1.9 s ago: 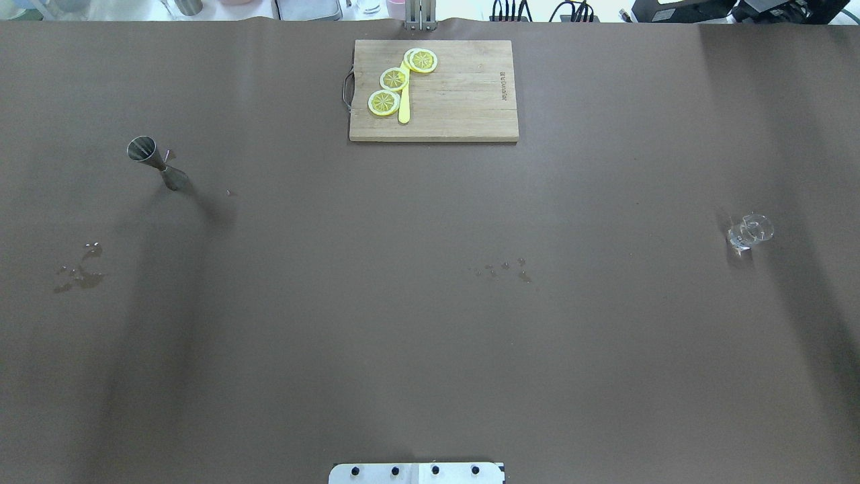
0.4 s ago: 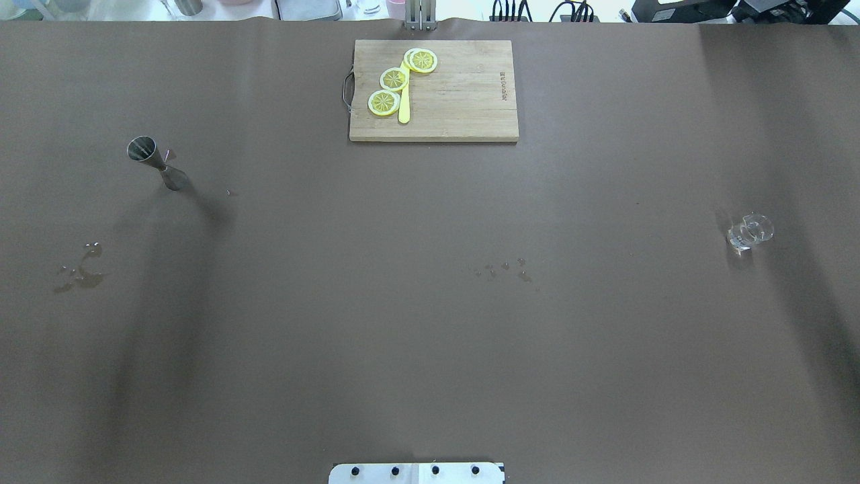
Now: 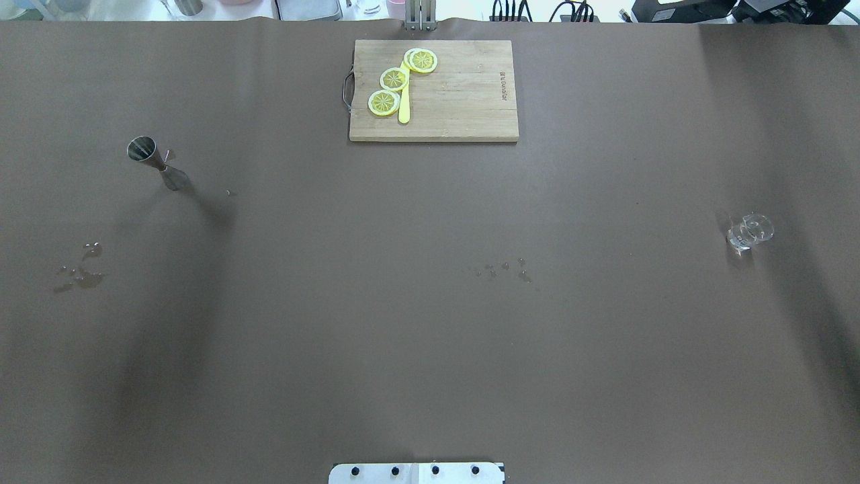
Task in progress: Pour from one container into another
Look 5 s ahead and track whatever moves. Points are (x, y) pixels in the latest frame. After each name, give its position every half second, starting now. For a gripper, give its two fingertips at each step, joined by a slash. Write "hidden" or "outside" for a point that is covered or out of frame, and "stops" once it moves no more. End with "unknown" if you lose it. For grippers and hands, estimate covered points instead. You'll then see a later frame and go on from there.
robot's left gripper: outside outside outside outside outside outside/(38, 92) (9, 116)/(73, 101) (55, 118)/(117, 105) (85, 127)/(142, 113) (108, 139)/(162, 124) (117, 151)/(168, 136)
robot's right gripper: outside outside outside outside outside outside outside outside outside (841, 257)/outside (823, 252)/(848, 215)

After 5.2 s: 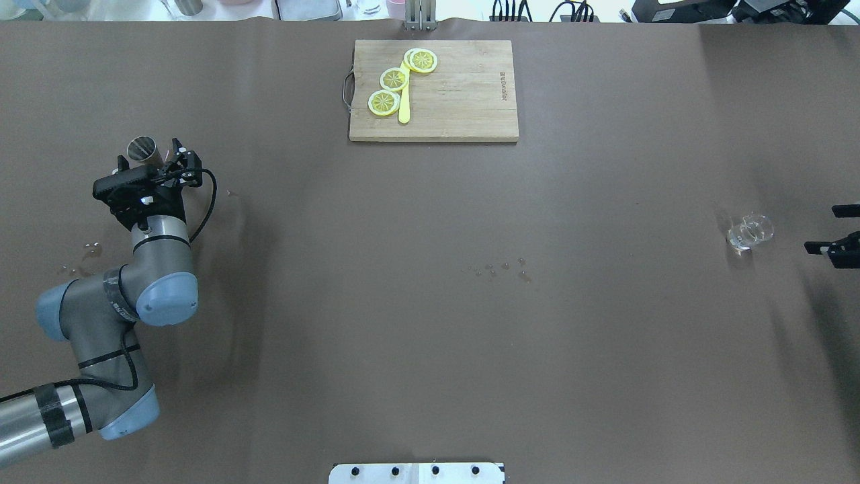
steel jigger: (157, 163) (157, 163) (157, 163) (157, 163) (157, 163) (157, 163) (156, 162) (156, 156) (184, 150) (225, 148) (300, 164)
robot's left gripper: (125, 156)/(176, 141) (128, 162)/(177, 146) (128, 165)/(176, 149) (134, 163)/(178, 148) (142, 158)/(171, 148) (146, 159)/(170, 151) (152, 158)/(163, 154) (156, 153)/(167, 149) (172, 142)/(183, 139) (224, 149)/(236, 148) (297, 165)/(309, 166)
robot's right gripper: (807, 247)/(832, 213) (780, 241)/(805, 210) (769, 246)/(793, 214) (759, 245)/(784, 213) (754, 245)/(779, 213) (747, 248)/(772, 215) (743, 247)/(767, 214) (742, 243)/(767, 212) (739, 247)/(764, 216) (737, 248)/(761, 217) (735, 247)/(756, 219)

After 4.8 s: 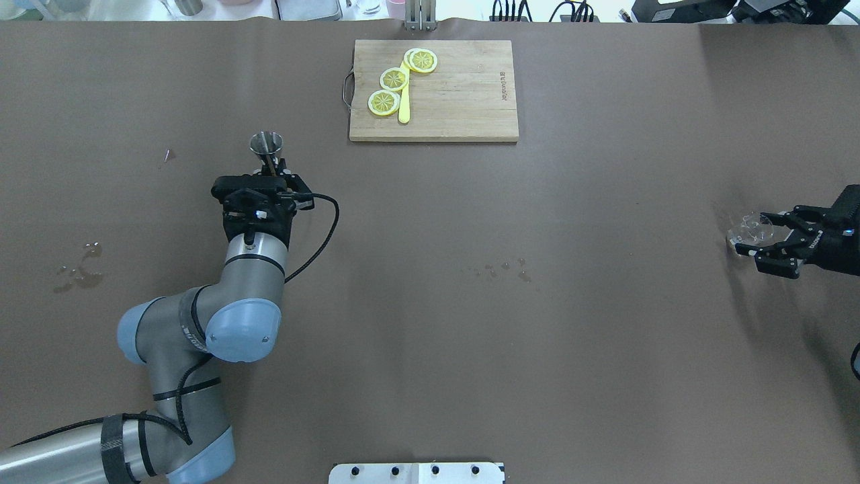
steel jigger: (274, 159) (349, 173) (394, 181) (436, 187) (463, 178) (470, 160) (474, 158) (483, 182) (488, 203) (491, 213) (494, 215)
small clear glass cup: (750, 234) (750, 234) (750, 234) (750, 234) (746, 234) (735, 233) (716, 203) (678, 168) (657, 157) (637, 163) (595, 188)
robot's left gripper: (271, 161)/(283, 161) (341, 178)/(353, 181) (396, 198)/(406, 205) (431, 198)/(439, 209) (456, 183)/(462, 194) (463, 163)/(467, 174) (468, 164)/(471, 176) (481, 185)/(484, 197) (486, 211)/(489, 223) (490, 218)/(493, 229) (492, 221)/(495, 232)
robot's right gripper: (735, 247)/(758, 218) (735, 246)/(755, 221) (734, 245)/(752, 221) (733, 245)/(750, 223) (728, 241)/(741, 224) (719, 238)/(732, 221) (700, 217)/(711, 199) (660, 186)/(673, 166) (638, 176)/(652, 155) (624, 184)/(636, 159) (581, 211)/(595, 188)

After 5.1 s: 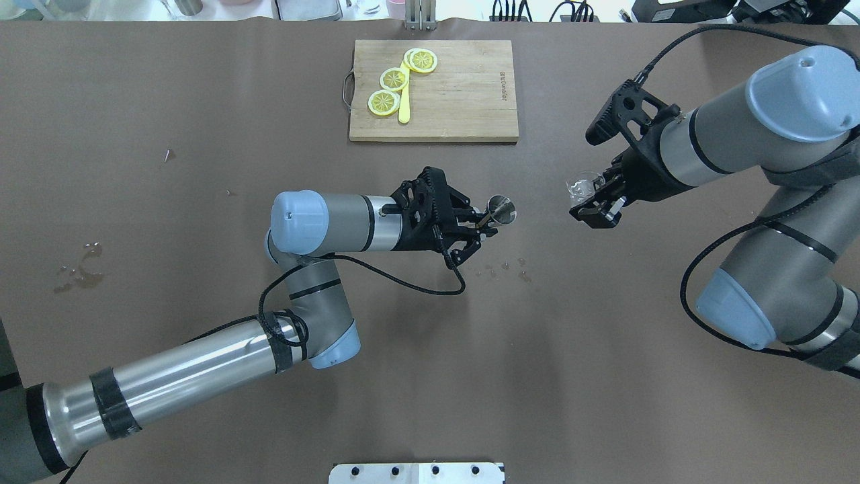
small clear glass cup: (586, 194) (563, 201) (553, 206) (542, 214) (540, 215) stops
robot's right gripper: (573, 215)/(587, 193) (552, 227)/(566, 204) (545, 232)/(559, 208) (536, 241)/(548, 215) stops

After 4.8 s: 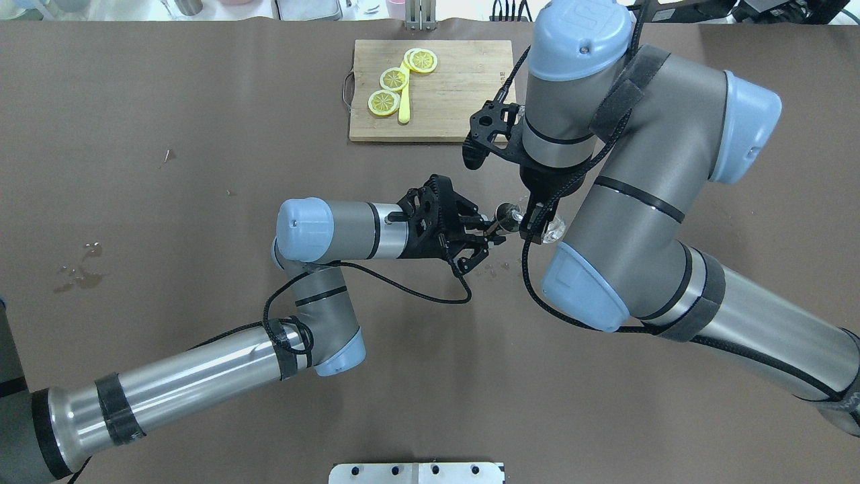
steel jigger: (501, 221) (502, 221) (502, 221) (503, 223) (503, 223) (503, 223) (504, 223) (492, 218) (479, 213) (455, 207) (383, 198)
small clear glass cup: (540, 222) (540, 221) (539, 221) (539, 221) (538, 219) (541, 216) (558, 210) (605, 203) (656, 196) (703, 189) (735, 186)
robot's left gripper: (501, 229)/(503, 240) (501, 230)/(504, 242) (502, 230)/(504, 242) (502, 230)/(504, 242) (502, 232)/(505, 243) (501, 232)/(504, 243) (502, 231)/(505, 243) (510, 226)/(512, 238) (505, 218)/(508, 230) (459, 211)/(463, 223) (398, 204)/(402, 217)
robot's right gripper: (535, 240)/(545, 214) (535, 241)/(545, 215) (536, 244)/(546, 217) (534, 245)/(545, 218) (536, 243)/(546, 217) (534, 237)/(543, 209) (552, 235)/(560, 207) (599, 219)/(609, 190) (647, 205)/(663, 180) (688, 209)/(705, 187) (721, 203)/(737, 182)

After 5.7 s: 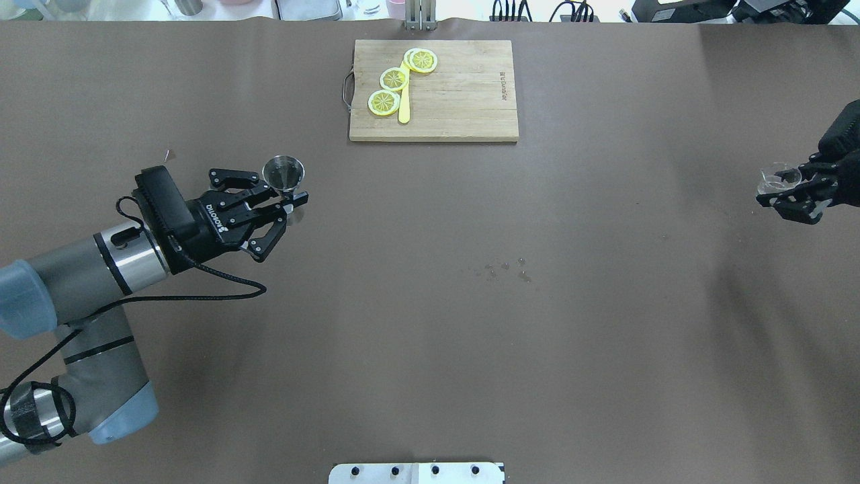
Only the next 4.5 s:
steel jigger: (286, 186) (228, 142) (190, 117) (170, 116) (154, 115) (131, 113) (112, 120) (100, 130) (92, 137) (84, 143)
small clear glass cup: (778, 182) (792, 194) (803, 207) (813, 215) (815, 215) (808, 215) (791, 218) (777, 221) (771, 224) (765, 228)
robot's left gripper: (299, 181)/(306, 193) (244, 137)/(255, 145) (200, 114)/(213, 119) (178, 115)/(191, 117) (160, 115)/(173, 114) (132, 112)/(146, 110) (109, 120)/(121, 116) (99, 130)/(111, 126) (89, 137)/(100, 132) (83, 141)/(94, 136)
robot's right gripper: (758, 201)/(774, 180) (773, 210)/(787, 190) (783, 221)/(796, 201) (794, 230)/(807, 210) (799, 229)/(814, 210) (792, 226)/(806, 207) (774, 228)/(787, 210) (759, 229)/(771, 210) (753, 233)/(764, 214) (748, 236)/(759, 217)

